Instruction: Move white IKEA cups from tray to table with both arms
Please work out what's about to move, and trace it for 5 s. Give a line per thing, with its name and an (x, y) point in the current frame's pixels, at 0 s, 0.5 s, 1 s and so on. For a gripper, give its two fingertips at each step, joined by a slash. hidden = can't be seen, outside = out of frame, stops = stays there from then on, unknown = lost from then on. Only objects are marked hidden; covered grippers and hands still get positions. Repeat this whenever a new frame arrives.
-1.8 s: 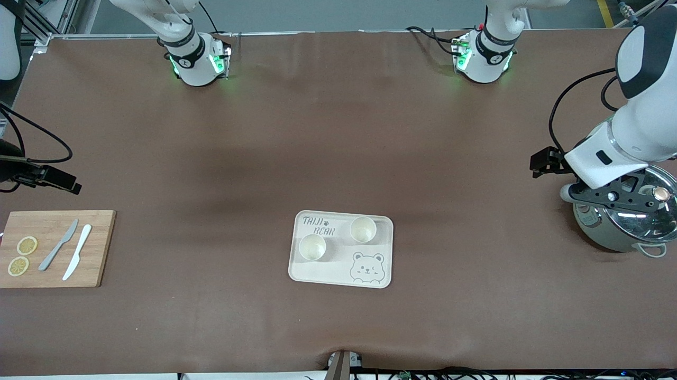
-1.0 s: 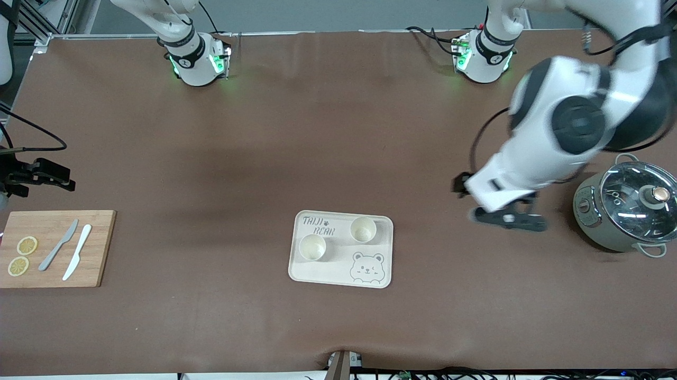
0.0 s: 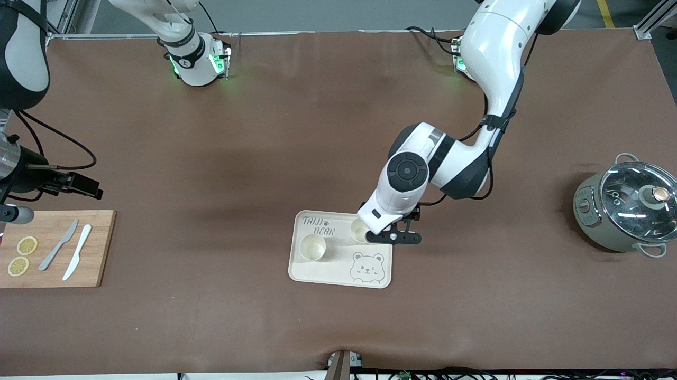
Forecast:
white cup: (363, 229) (363, 229) (363, 229) (363, 229) (363, 229) hidden hidden hidden (470, 230) (462, 238) (458, 242)
robot's left gripper: (370, 218)/(402, 219) (363, 227)/(394, 228) (358, 237)/(388, 239) (359, 238)/(388, 239) (358, 240)/(387, 242) (365, 242)/(374, 243) (379, 239)/(381, 239) (458, 231)/(460, 232) (481, 236)/(482, 237) (468, 248)/(469, 249) (467, 249)/(469, 250)
robot's right gripper: (61, 192)/(100, 195) (53, 192)/(95, 196) (65, 193)/(108, 195) (121, 208)/(159, 213) (178, 234)/(211, 242) (219, 245)/(250, 254) (242, 246)/(272, 256) (255, 248)/(284, 257) (265, 244)/(293, 252) (278, 241)/(307, 249) (280, 240)/(308, 247)

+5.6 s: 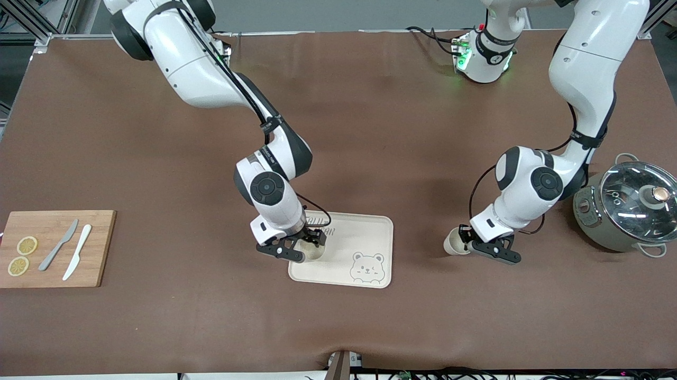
white cup: (312, 247) (312, 247) (312, 247) (309, 246) (290, 245) (227, 243) (169, 219) (141, 214) (153, 215) (158, 219) (160, 222)
robot's left gripper: (466, 248)/(468, 249) (464, 250)/(466, 250) (458, 247)/(474, 253) (463, 250)/(493, 258) (487, 235)/(523, 240) (485, 238)/(520, 240) (481, 240)/(515, 239) (504, 248)/(540, 246) (503, 250)/(539, 248) (528, 224)/(567, 224) (564, 168)/(611, 171)
robot's right gripper: (290, 237)/(317, 244) (291, 237)/(318, 243) (295, 240)/(312, 244) (302, 243)/(303, 243) (287, 245)/(288, 245) (216, 243)/(217, 243) (157, 221)/(158, 221) (130, 218)/(131, 218) (143, 219)/(144, 219) (151, 221)/(152, 221) (153, 226)/(154, 226)

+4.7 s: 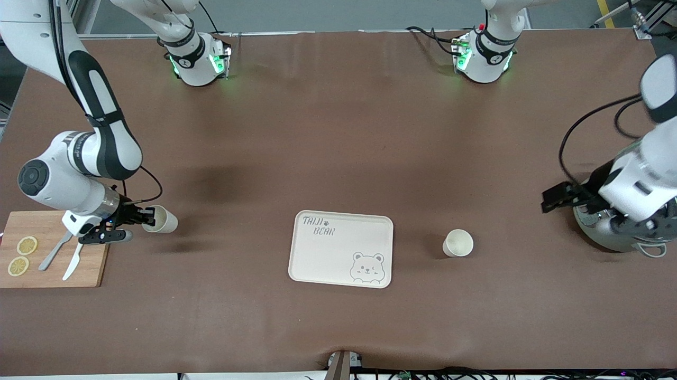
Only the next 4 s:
robot's left gripper: (543, 210)/(585, 211) (570, 152)/(620, 157) (558, 140)/(605, 150) (548, 131)/(595, 139) (548, 127)/(595, 135) (549, 131)/(596, 138) (566, 145)/(618, 149) stops
robot's right gripper: (152, 223)/(152, 223) (152, 227)/(153, 227) (152, 229)/(153, 229) (156, 228)/(157, 228) (155, 228)/(160, 227) (133, 226)/(158, 224) (89, 206)/(120, 203) (41, 162)/(79, 158) (10, 149)/(54, 145)

